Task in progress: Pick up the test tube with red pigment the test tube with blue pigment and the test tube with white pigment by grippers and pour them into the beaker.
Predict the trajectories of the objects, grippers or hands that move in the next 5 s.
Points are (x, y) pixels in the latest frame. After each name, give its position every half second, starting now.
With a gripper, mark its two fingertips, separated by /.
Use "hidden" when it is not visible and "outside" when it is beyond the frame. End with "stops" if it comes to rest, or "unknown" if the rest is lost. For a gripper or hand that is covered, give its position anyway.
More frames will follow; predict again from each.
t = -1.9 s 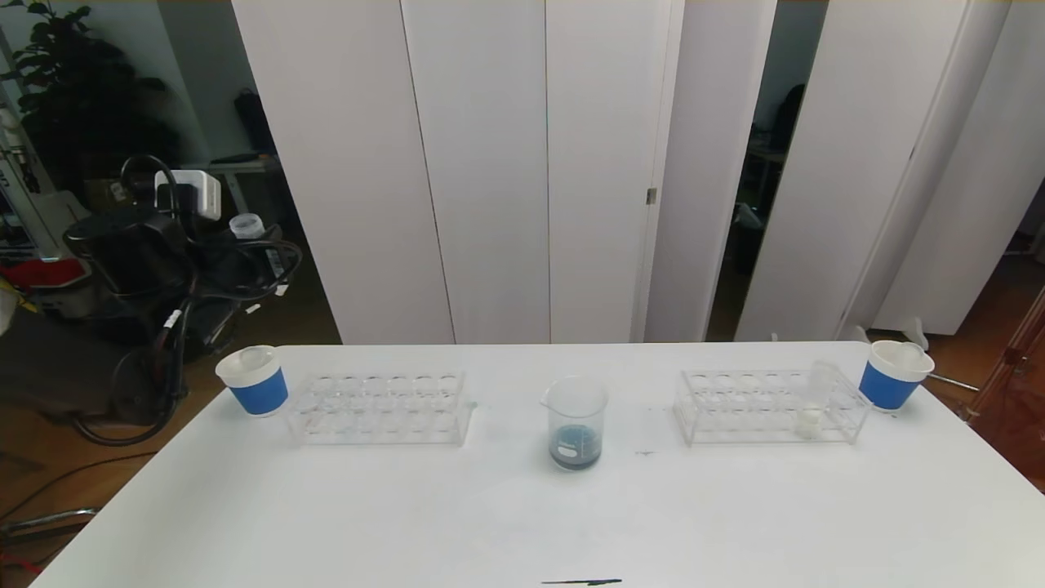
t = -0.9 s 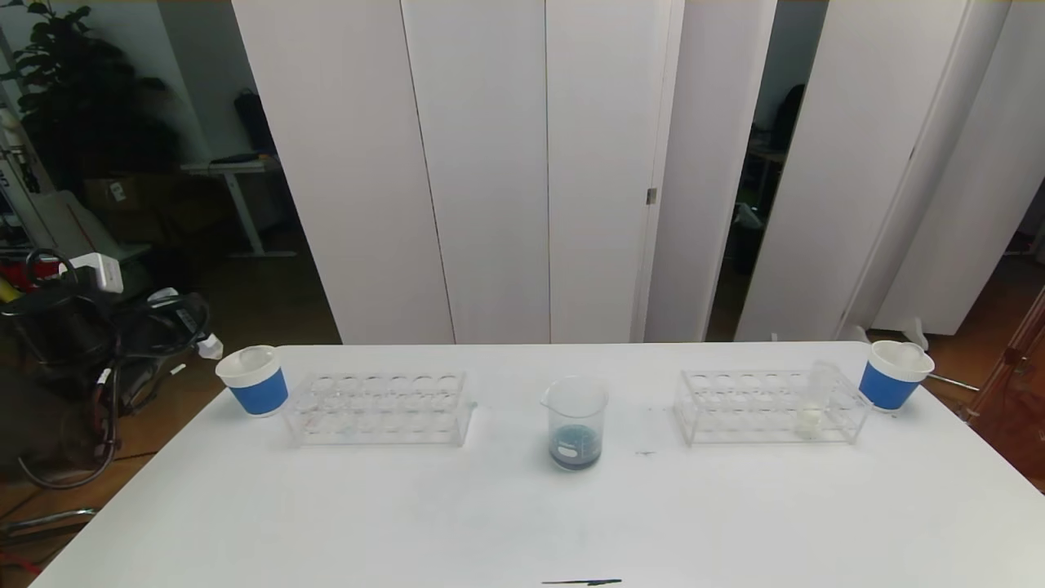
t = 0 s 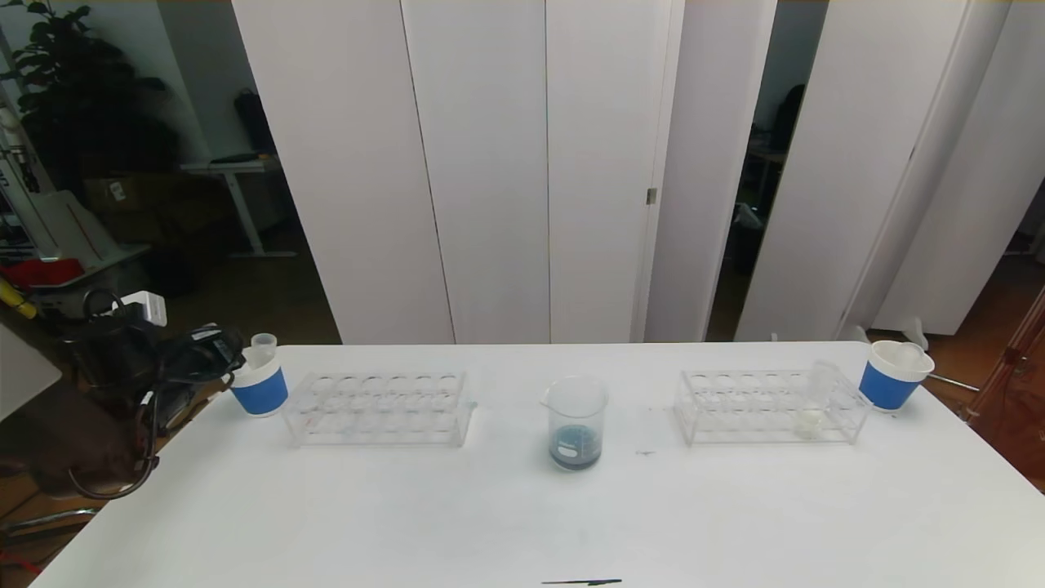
empty clear test tube: (232, 359) (244, 368) (261, 369) stops
left gripper: (243, 341)/(212, 333) (254, 348)/(227, 333) (240, 346)/(251, 307) (207, 321)/(232, 280) (170, 321)/(206, 281) (89, 404)/(127, 358) (3, 510)/(36, 459) outside outside outside outside

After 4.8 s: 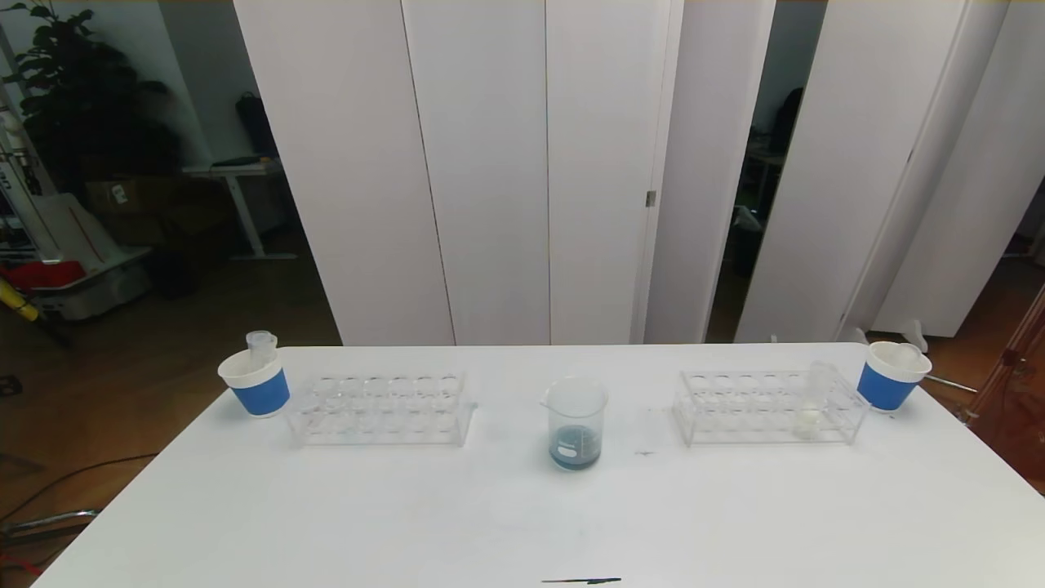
right gripper: outside outside outside outside outside (841, 364)/(888, 362) (805, 386)/(857, 383) (800, 385)/(844, 382) (800, 381)/(835, 378) (800, 373)/(830, 370) (801, 361)/(831, 359)

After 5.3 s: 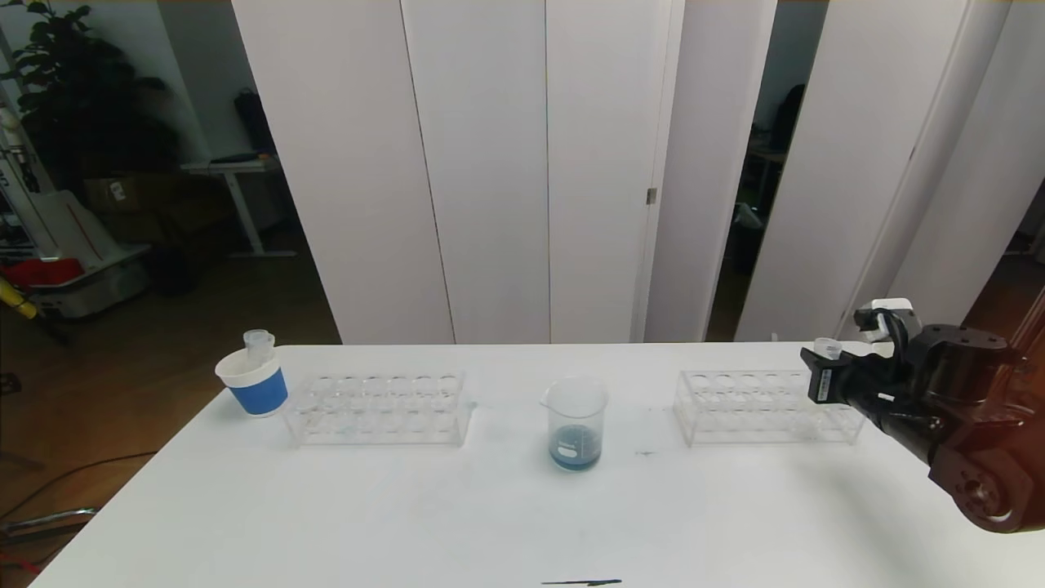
test tube with white pigment: (818, 379) (816, 329) (758, 235) (666, 267) (642, 285) (624, 301) (618, 300) (611, 298) (601, 293) (591, 291) (590, 290)
right gripper: (802, 354)/(831, 353) (796, 303)/(827, 301) (740, 212)/(766, 209) (642, 251)/(665, 238) (613, 277)/(632, 257) (589, 303)/(603, 276) (584, 307)/(592, 278) (578, 307)/(582, 279) (576, 307)/(578, 282) (570, 308)/(570, 284) (570, 309)/(569, 284)

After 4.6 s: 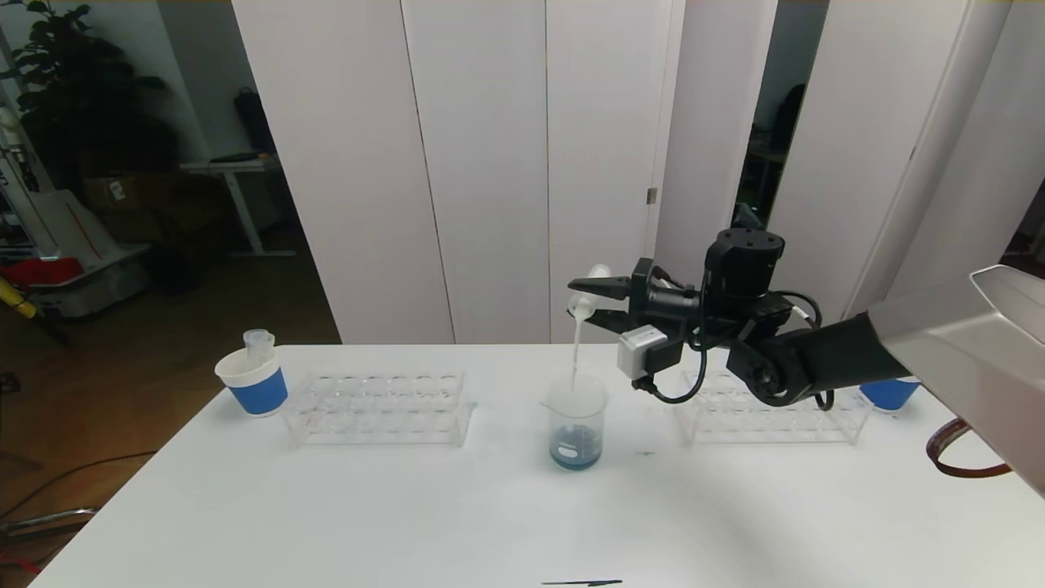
test tube with white pigment: (589, 291) (590, 290) (590, 286) (587, 277) (587, 267) (591, 246) (615, 216) (643, 240) (680, 275) (745, 285) (916, 235)
right gripper: (568, 309)/(568, 284) (570, 309)/(569, 284) (571, 306)/(569, 282) (567, 297)/(566, 274) (565, 286)/(566, 263) (567, 263)/(570, 234) (584, 210)/(599, 182) (618, 217)/(644, 202) (663, 252)/(692, 247) (729, 258)/(760, 256) (905, 206)/(937, 209)

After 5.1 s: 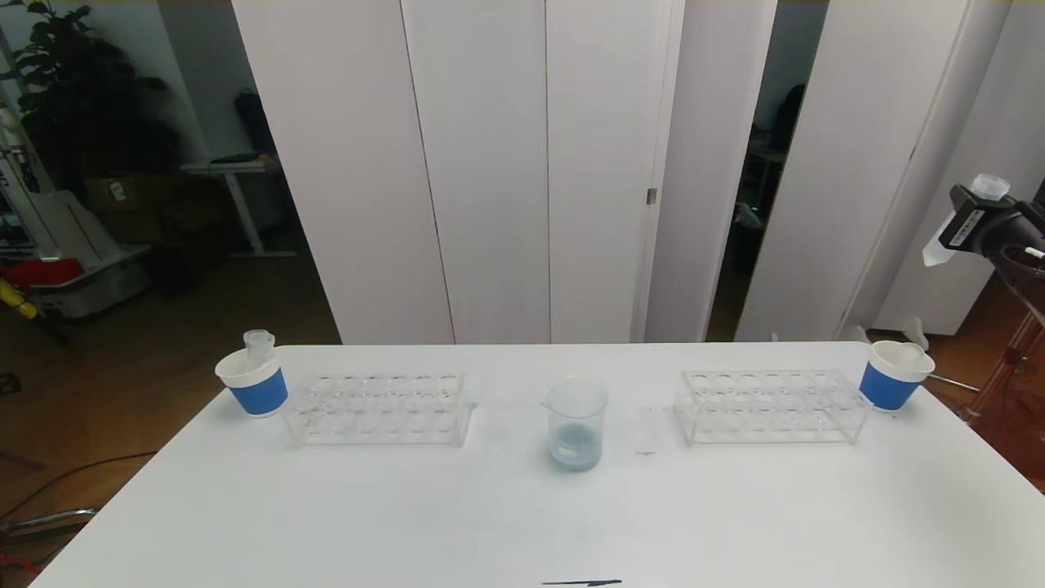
test tube with white pigment: (963, 220) (954, 266) (944, 312) (923, 339) (913, 358) (909, 369) stops
right gripper: (954, 191)/(986, 196) (947, 238)/(978, 243) (940, 286)/(970, 291) (920, 313)/(949, 319) (903, 311)/(944, 321) (902, 278)/(956, 292) (957, 176)/(1009, 189) outside outside outside outside

